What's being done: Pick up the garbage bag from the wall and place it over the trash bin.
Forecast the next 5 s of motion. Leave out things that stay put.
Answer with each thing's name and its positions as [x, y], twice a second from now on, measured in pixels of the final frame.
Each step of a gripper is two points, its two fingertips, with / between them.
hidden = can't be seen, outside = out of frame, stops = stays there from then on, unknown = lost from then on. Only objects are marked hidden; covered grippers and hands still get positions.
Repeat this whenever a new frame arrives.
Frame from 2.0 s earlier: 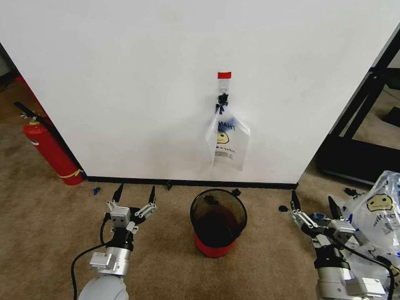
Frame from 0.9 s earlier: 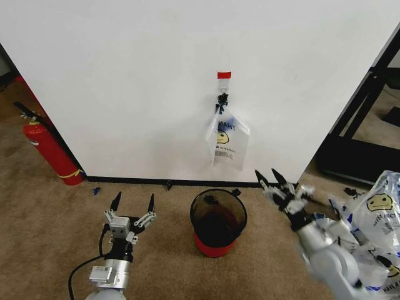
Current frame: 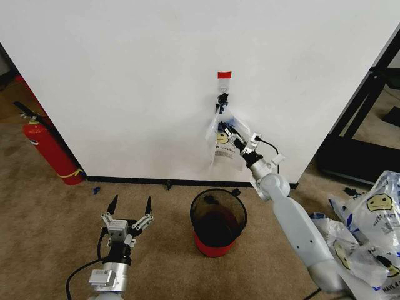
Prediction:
robot's right gripper: [230, 126]/[224, 122] [229, 118]/[222, 114] [224, 113]/[217, 109] [223, 109]/[216, 106] [223, 110]/[217, 109] [226, 110]/[219, 107] [226, 112]/[221, 109] [226, 111]/[223, 109] [224, 111]/[221, 109] [227, 111]/[225, 109] [224, 112]/[223, 111]

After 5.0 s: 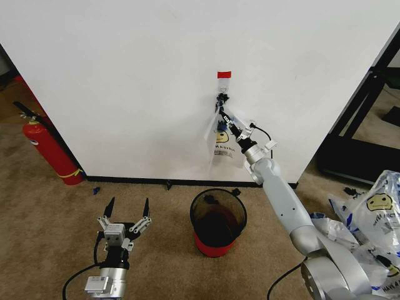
translucent plastic bag with smiley face and blue handles: [226, 137] [225, 137] [225, 136] [214, 138] [218, 139] [224, 139] [224, 139] [227, 147] [227, 152] stops
robot's left gripper: [115, 199]/[145, 200] [115, 199]/[145, 199] [114, 199]/[145, 200] [112, 194]/[143, 194] [115, 196]/[145, 196] [122, 196]/[152, 197] [127, 194]/[156, 197] [136, 185]/[165, 189] [145, 177]/[174, 183] [143, 176]/[172, 182] [159, 175]/[186, 181]
robot's right gripper: [224, 112]/[223, 111] [225, 109]/[224, 108] [223, 109]/[223, 109] [216, 111]/[215, 111] [216, 124]/[216, 124] [224, 138]/[224, 138] [230, 151]/[230, 151] [237, 177]/[237, 177] [236, 198]/[236, 198] [237, 216]/[237, 216] [244, 206]/[244, 206]

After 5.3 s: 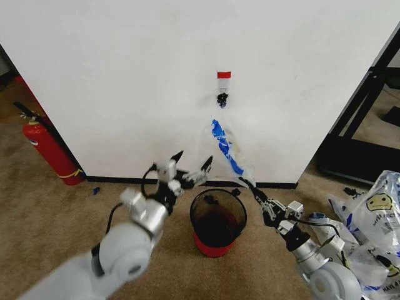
translucent plastic bag with smiley face and blue handles: [228, 152] [235, 156] [232, 156] [231, 156] [233, 157] [227, 158] [224, 159] [226, 159] [228, 160] stops
robot's left gripper: [183, 153]/[210, 157] [207, 145]/[230, 144] [212, 150]/[231, 147] [221, 150]/[227, 149] [225, 148]/[225, 148] [226, 142]/[226, 142] [224, 147]/[224, 147] [229, 150]/[229, 150] [233, 152]/[233, 152] stops
robot's right gripper: [254, 188]/[254, 188] [258, 188]/[258, 189] [261, 188]/[261, 188] [262, 188]/[262, 188] [264, 187]/[264, 187] [274, 183]/[270, 185] [288, 164]/[272, 170] [287, 151]/[267, 164] [272, 155]/[255, 172] [261, 158]/[246, 175] [247, 161]/[237, 173]

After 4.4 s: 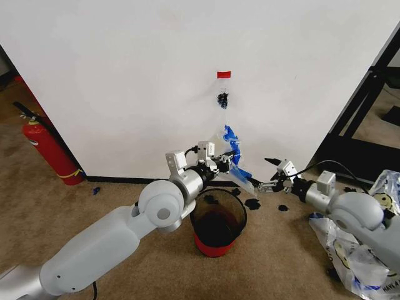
translucent plastic bag with smiley face and blue handles: [230, 160] [231, 160] [230, 161] [233, 163] [238, 167] [245, 175] [248, 173] [241, 163] [235, 167] [231, 180] [226, 193]
robot's left gripper: [234, 153]/[234, 153] [234, 154]/[234, 154] [233, 154]/[233, 154] [231, 154]/[231, 154] [229, 158]/[230, 158] [232, 173]/[232, 173] [232, 162]/[232, 162] [221, 152]/[221, 152] [215, 156]/[215, 156] [206, 167]/[206, 167] [199, 179]/[199, 179]
robot's right gripper: [263, 159]/[248, 176] [249, 159]/[237, 173] [242, 166]/[238, 172] [243, 173]/[243, 173] [251, 174]/[251, 174] [256, 186]/[256, 186] [266, 160]/[266, 160] [265, 144]/[265, 144] [263, 150]/[263, 150] [252, 163]/[252, 163] [251, 176]/[251, 176]

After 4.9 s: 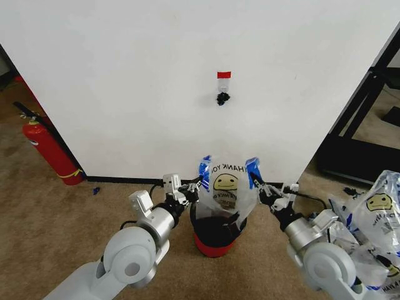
translucent plastic bag with smiley face and blue handles: [227, 191] [219, 204] [217, 209] [217, 214] [218, 219] [221, 223] [224, 228] [227, 229] [229, 230] [226, 228] [225, 226]
robot's left gripper: [203, 177]/[203, 177] [194, 185]/[194, 185] [189, 203]/[189, 203] [184, 221]/[184, 221] [191, 232]/[191, 232] [190, 243]/[191, 243] [185, 253]/[185, 253] [191, 256]/[191, 256] [192, 248]/[192, 248] [191, 241]/[191, 241] [191, 239]/[191, 239]
robot's right gripper: [254, 171]/[254, 171] [241, 191]/[241, 191] [241, 203]/[241, 203] [246, 212]/[246, 212] [247, 223]/[247, 223] [257, 230]/[257, 230] [261, 235]/[261, 235] [267, 237]/[267, 237] [265, 235]/[265, 235] [257, 229]/[257, 229] [257, 225]/[257, 225]

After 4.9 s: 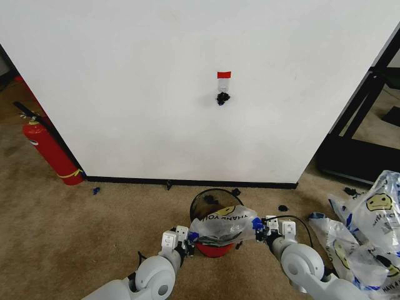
robot's left gripper: [191, 239]/[191, 239] [192, 241]/[192, 241] [185, 245]/[198, 250] [190, 245]/[215, 256] [191, 245]/[217, 256] [188, 189]/[213, 196] [192, 181]/[211, 189] [200, 181]/[216, 190] [203, 187]/[217, 197] [205, 195]/[213, 201] [205, 200]/[205, 200]
robot's right gripper: [257, 226]/[257, 226] [256, 224]/[256, 224] [264, 224]/[254, 224] [271, 219]/[250, 221] [273, 212]/[253, 217] [272, 193]/[251, 200] [279, 195]/[257, 204] [322, 179]/[296, 182] [324, 175]/[299, 177] [321, 175]/[295, 176] [316, 176]/[292, 176]

